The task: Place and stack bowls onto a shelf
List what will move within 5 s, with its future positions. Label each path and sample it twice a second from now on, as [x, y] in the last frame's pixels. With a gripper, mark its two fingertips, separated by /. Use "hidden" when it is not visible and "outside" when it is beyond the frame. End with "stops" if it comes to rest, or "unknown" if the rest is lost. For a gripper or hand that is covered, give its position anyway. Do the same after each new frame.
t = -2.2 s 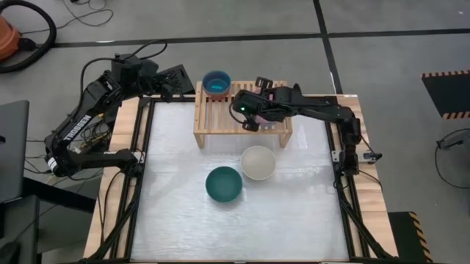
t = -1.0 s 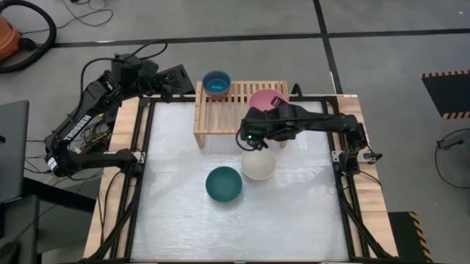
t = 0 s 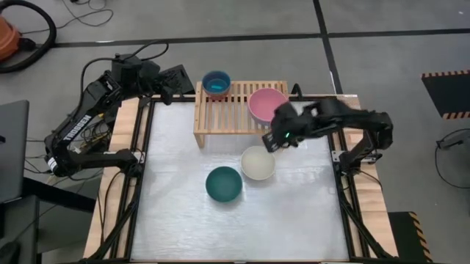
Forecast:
white bowl: [258, 163] [258, 163] [259, 163] [259, 163] [260, 154] [262, 142] [268, 117] [273, 92] [271, 96] [273, 98] [269, 102]
green bowl: [224, 184] [224, 184] [224, 184] [224, 184] [215, 186] [205, 188] [198, 189] stops
robot's right gripper: [274, 133]/[277, 131] [277, 172]/[290, 168] [265, 167]/[277, 165] [269, 171]/[278, 170] [273, 173]/[273, 173] [273, 176]/[273, 176] [290, 105]/[290, 105] [285, 92]/[285, 92] [282, 96]/[282, 96] stops

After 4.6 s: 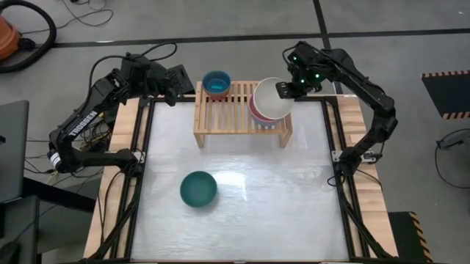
robot's left gripper: [172, 81]/[179, 86] [172, 81]/[179, 86] [172, 81]/[179, 86] [173, 80]/[180, 86] [175, 79]/[182, 84] [175, 78]/[182, 83] [181, 83]/[186, 89] [176, 134]/[176, 141] [166, 143]/[168, 153] [173, 139]/[178, 149] [186, 159]/[192, 170]
robot's right gripper: [284, 98]/[285, 98] [281, 98]/[286, 96] [280, 90]/[288, 89] [291, 81]/[296, 80] [291, 89]/[294, 89] [276, 103]/[279, 102] [281, 93]/[283, 91] [270, 124]/[273, 120] [263, 138]/[266, 133] [267, 160]/[270, 155] [273, 171]/[276, 164]

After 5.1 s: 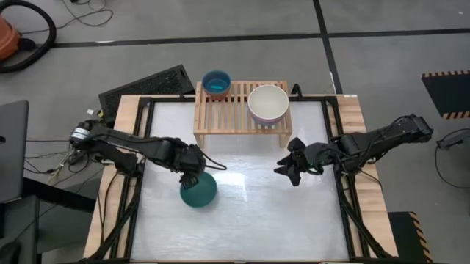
green bowl: [198, 189] [198, 189] [196, 189] [206, 183] [218, 153] [220, 100] [229, 92] [234, 80] [235, 76] [241, 78] [241, 87]
robot's left gripper: [187, 160]/[192, 172] [182, 173]/[187, 183] [185, 180]/[187, 182] [197, 174]/[197, 174] [208, 143]/[208, 143] [205, 92]/[205, 92] [220, 86]/[220, 86] [215, 62]/[215, 62] [216, 59]/[216, 59] [224, 62]/[224, 62] [227, 63]/[232, 68]
robot's right gripper: [274, 171]/[277, 164] [274, 171]/[277, 164] [274, 170]/[277, 164] [272, 169]/[275, 163] [269, 175]/[272, 169] [260, 165]/[263, 160] [257, 153]/[259, 148] [265, 87]/[272, 80] [245, 75]/[259, 63] [252, 69]/[258, 65] [255, 69]/[256, 68]

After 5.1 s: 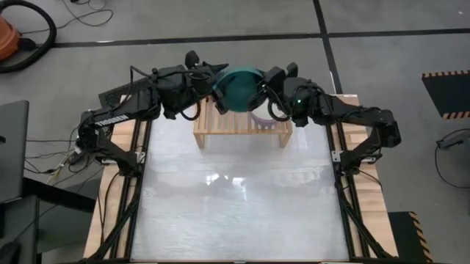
green bowl: [240, 89] [253, 82] [259, 87] [265, 93] [269, 97] stops
robot's left gripper: [227, 62]/[234, 72] [206, 53]/[220, 70] [176, 54]/[188, 70] [171, 60]/[184, 74] [171, 60]/[184, 75] stops
robot's right gripper: [253, 71]/[255, 70] [266, 66]/[267, 65] [279, 84]/[280, 84] [279, 88]/[280, 88] [275, 95]/[276, 95] [277, 96]/[279, 95] [274, 94]/[280, 93] [272, 90]/[280, 89] [272, 88]/[281, 85] [274, 81]/[283, 79] [293, 82]/[293, 82]

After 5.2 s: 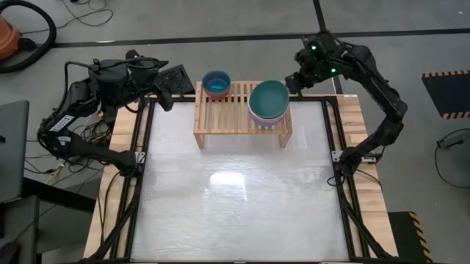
robot's left gripper: [169, 61]/[181, 77] [168, 61]/[181, 76] [172, 64]/[184, 79] [181, 77]/[185, 95] [194, 96]/[193, 114] [196, 130]/[191, 144] [184, 147]/[177, 158] [184, 143]/[181, 154] stops
robot's right gripper: [287, 85]/[287, 85] [281, 93]/[281, 93] [278, 93]/[278, 93] [299, 77]/[300, 76] [322, 110]/[322, 108] [316, 136]/[315, 134] [303, 152]/[302, 150] [296, 157]/[295, 155] stops

